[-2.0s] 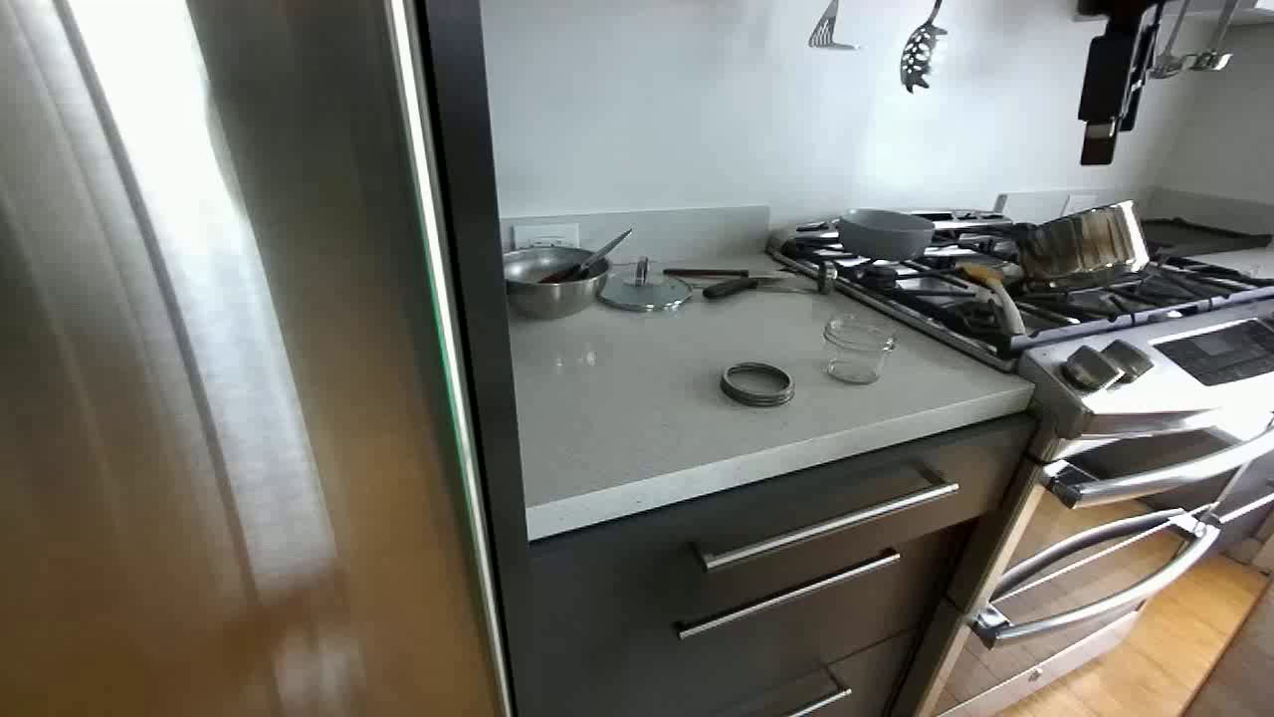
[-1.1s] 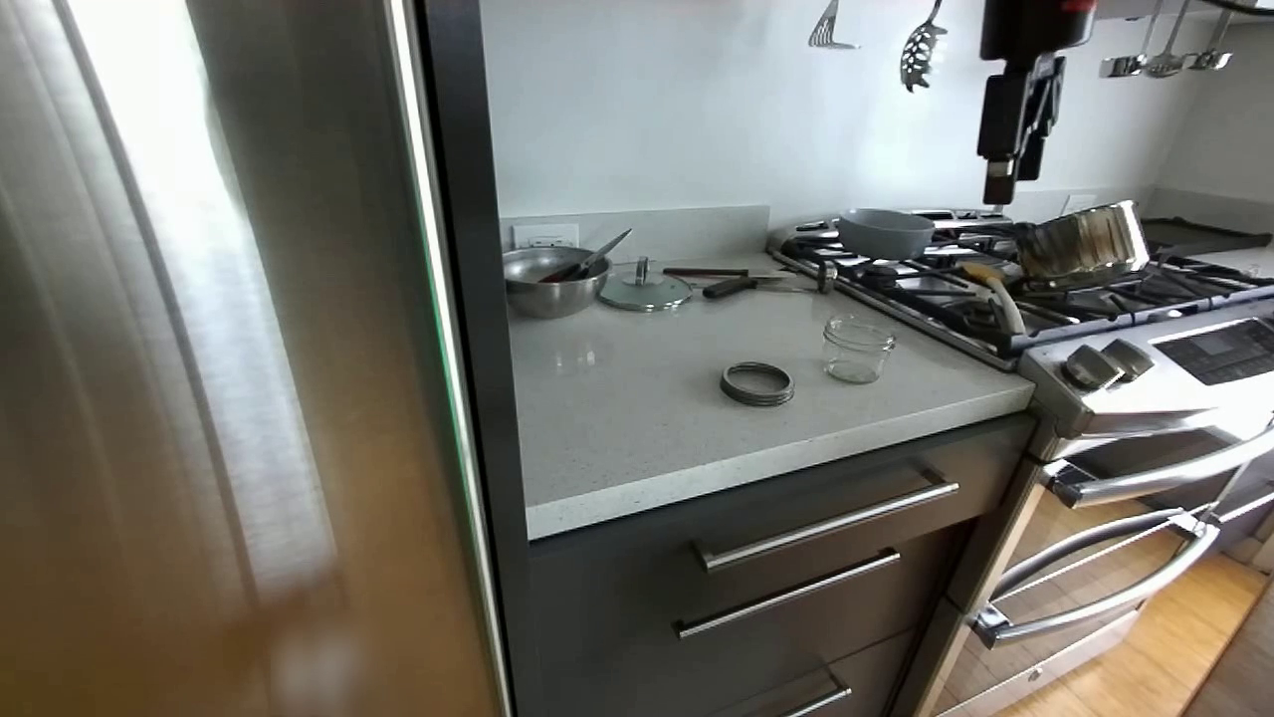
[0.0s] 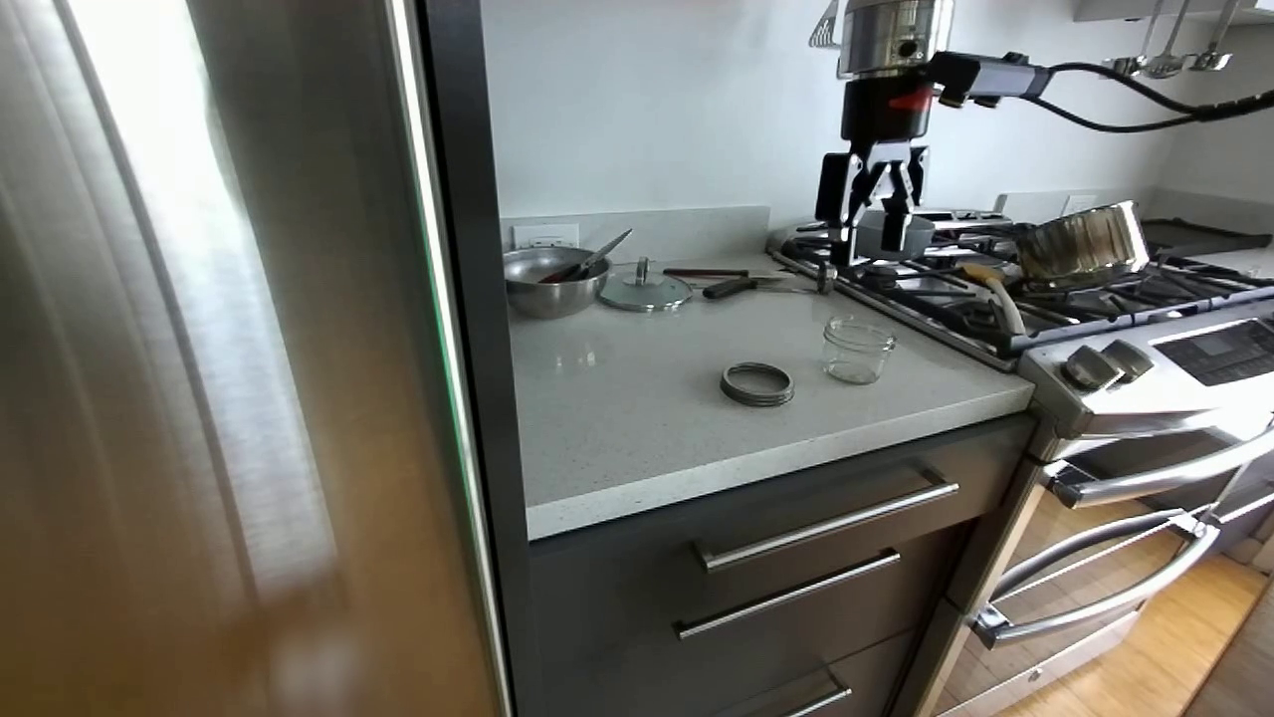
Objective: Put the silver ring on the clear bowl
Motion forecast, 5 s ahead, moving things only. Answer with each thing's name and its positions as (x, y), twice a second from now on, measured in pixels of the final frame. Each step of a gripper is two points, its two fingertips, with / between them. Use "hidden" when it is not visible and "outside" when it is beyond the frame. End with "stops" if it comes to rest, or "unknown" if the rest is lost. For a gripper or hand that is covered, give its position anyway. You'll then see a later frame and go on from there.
silver ring: (757, 384) (757, 384) (757, 384) (757, 384) (757, 384) (757, 384) (757, 384) (753, 379) (747, 372) (745, 361) (766, 332)
gripper: (889, 251)/(843, 266) (851, 246)/(815, 270) (839, 248)/(808, 271) (809, 278)/(788, 300) (782, 307)/(769, 330) (773, 331)/(762, 354) (760, 347)/(751, 366) (755, 352)/(748, 366) (750, 352)/(747, 359) (749, 351)/(748, 353) (764, 313)/(763, 315)

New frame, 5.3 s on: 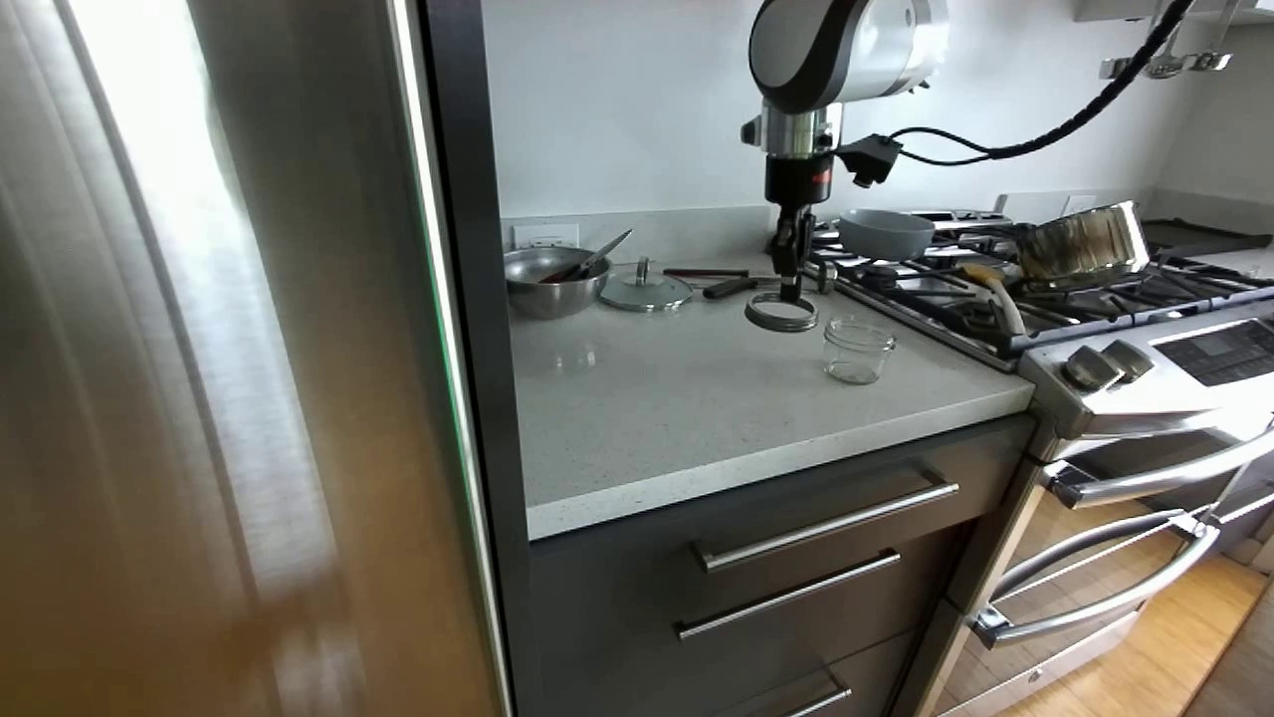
silver ring: (780, 313) (836, 307) (851, 310) (863, 313) (870, 316) (874, 319) (875, 318) (871, 318) (865, 320) stops
gripper: (790, 297)/(789, 300) (847, 293)/(845, 296) (881, 299)/(879, 302) (881, 302)/(878, 305) (891, 307)/(888, 309) (894, 311)/(891, 312) (895, 310)/(892, 312) (892, 310)/(889, 311) (886, 313)/(882, 314) stops

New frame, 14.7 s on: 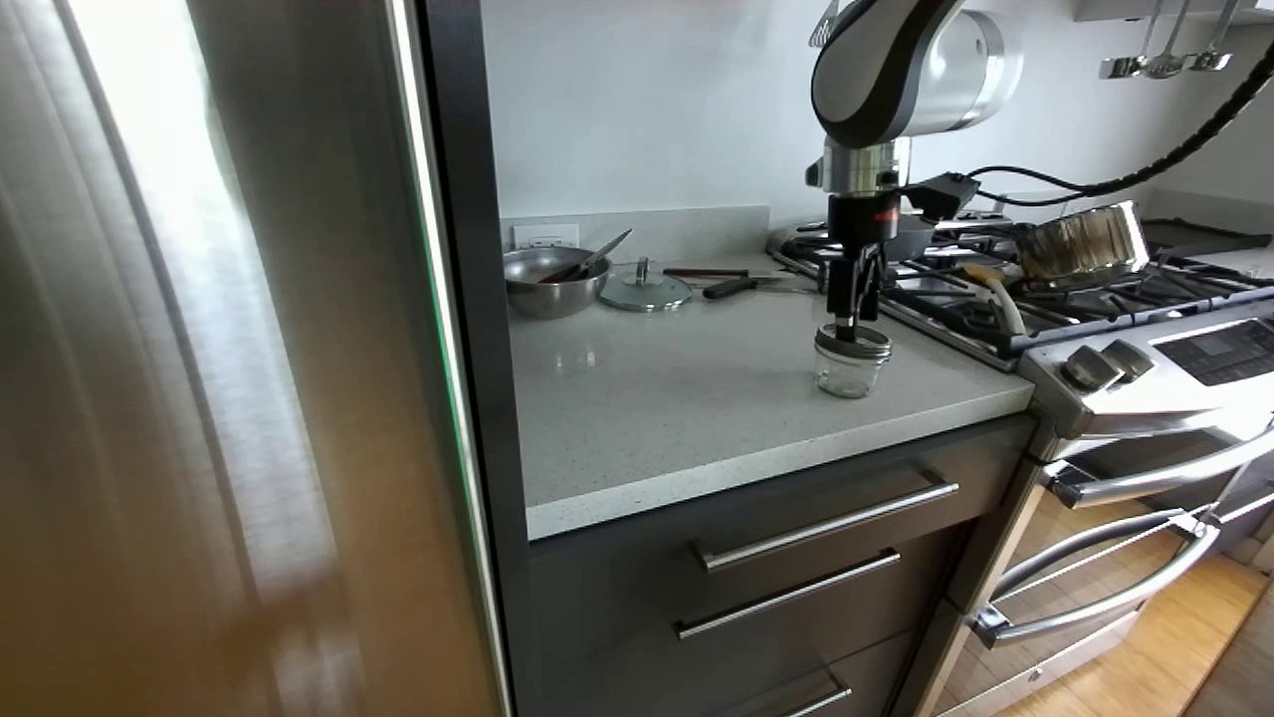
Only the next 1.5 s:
gripper: (866, 321)/(846, 344) (863, 319)/(843, 342) (873, 303)/(853, 326) (884, 272)/(863, 295)

